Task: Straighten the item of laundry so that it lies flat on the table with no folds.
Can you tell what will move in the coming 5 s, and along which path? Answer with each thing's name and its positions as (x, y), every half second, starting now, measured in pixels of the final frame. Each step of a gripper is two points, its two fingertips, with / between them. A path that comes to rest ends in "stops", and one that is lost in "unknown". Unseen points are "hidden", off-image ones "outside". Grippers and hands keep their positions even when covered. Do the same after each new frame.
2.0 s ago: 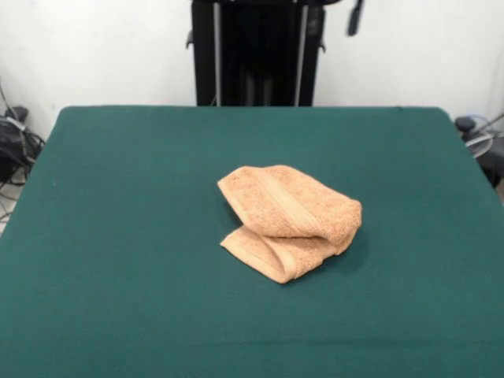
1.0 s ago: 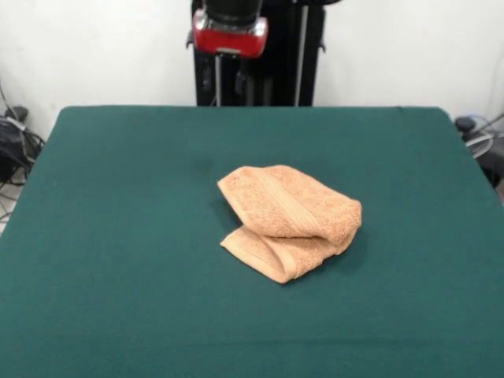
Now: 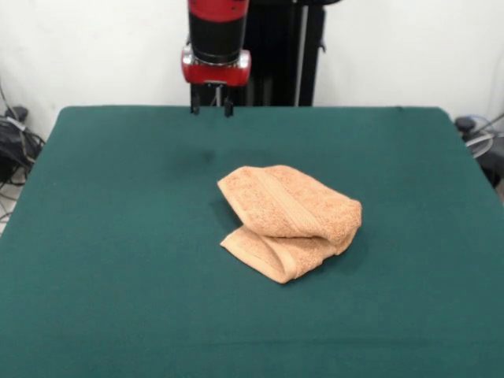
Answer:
gripper: (226, 114)/(202, 114) (230, 111)/(205, 111) (246, 120)/(221, 121) (265, 145)/(240, 147) (276, 161)/(252, 165) (280, 163)/(256, 167) (279, 161)/(254, 165) (280, 148)/(254, 152) (279, 138)/(253, 142) (268, 148)/(240, 152) (249, 166)/(218, 168)

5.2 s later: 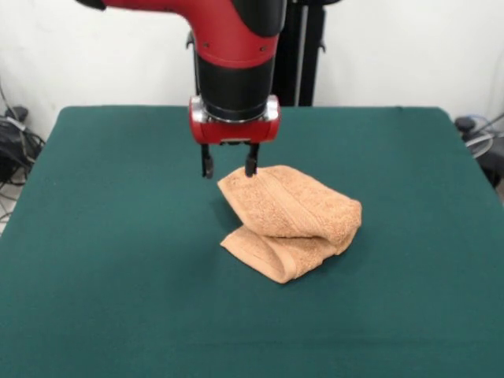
gripper: (248, 176)/(217, 179) (257, 187)/(228, 190) (261, 189)/(234, 193) (259, 196)/(232, 200) (258, 200)/(232, 204) (258, 201)/(231, 205) (257, 210)/(231, 214) (257, 210)/(231, 214) (248, 213)/(245, 213) (248, 213)/(245, 214) (253, 213)/(227, 217)

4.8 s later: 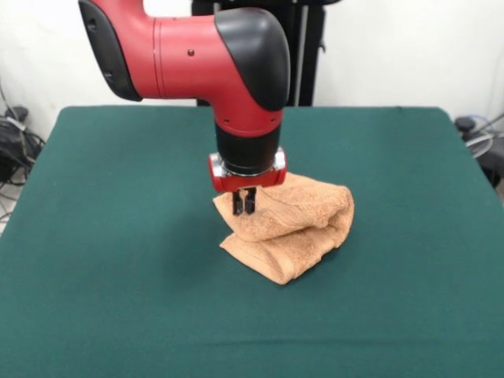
gripper: (248, 213)/(245, 214) (253, 213)/(227, 217) (253, 213)/(227, 218) (253, 214)/(227, 218) (245, 216)/(245, 216) (245, 216)/(245, 216) (245, 216)/(245, 216) (251, 215)/(225, 219) stops

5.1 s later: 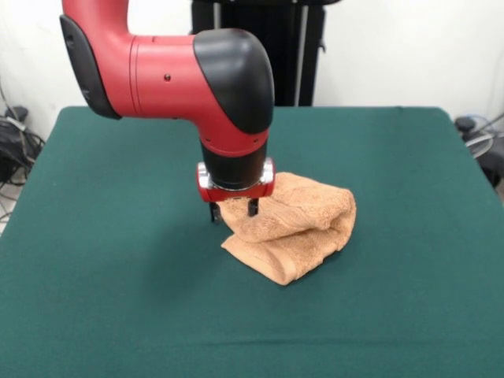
gripper: (250, 217)/(224, 220) (250, 217)/(224, 220) (250, 217)/(227, 220) (250, 217)/(226, 220) (250, 217)/(224, 221) (240, 219)/(233, 220) (237, 220)/(234, 220) (237, 220)/(234, 220) (238, 219)/(235, 219) (239, 205)/(236, 205) (239, 183)/(236, 184)

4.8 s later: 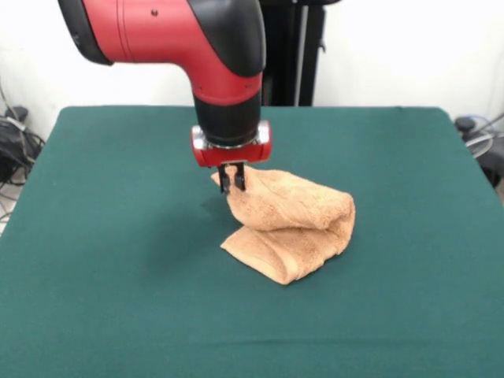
orange towel: (285, 220) (283, 217) (263, 212) (225, 204) (198, 202) (176, 205) (160, 205) (133, 198) (111, 187) (119, 194) (177, 184)
gripper: (238, 190)/(235, 190) (239, 171)/(236, 171) (224, 139)/(221, 140) (181, 113)/(177, 114) (145, 112)/(142, 113) (112, 116)/(108, 116) (95, 112)/(91, 112) (83, 92)/(78, 93) (73, 53)/(68, 53) (98, 75)/(93, 75) (169, 81)/(165, 81)

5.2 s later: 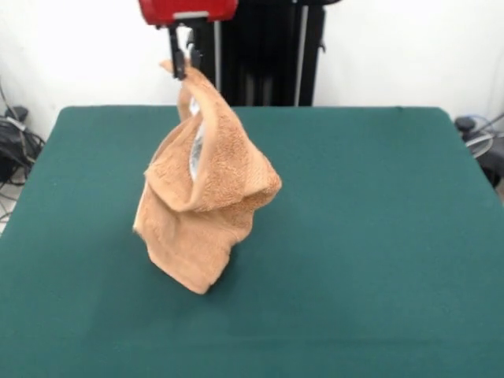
orange towel: (206, 180) (222, 197) (238, 194) (250, 189) (258, 188) (272, 189) (276, 187) stops
gripper: (195, 77)/(191, 77) (242, 102)/(239, 103) (277, 110)/(274, 111) (291, 108)/(288, 108) (304, 101)/(282, 105) (306, 101)/(280, 105) (307, 101)/(281, 106) (309, 81)/(281, 86) (305, 70)/(276, 73) (316, 71)/(287, 75) (292, 58)/(264, 60)

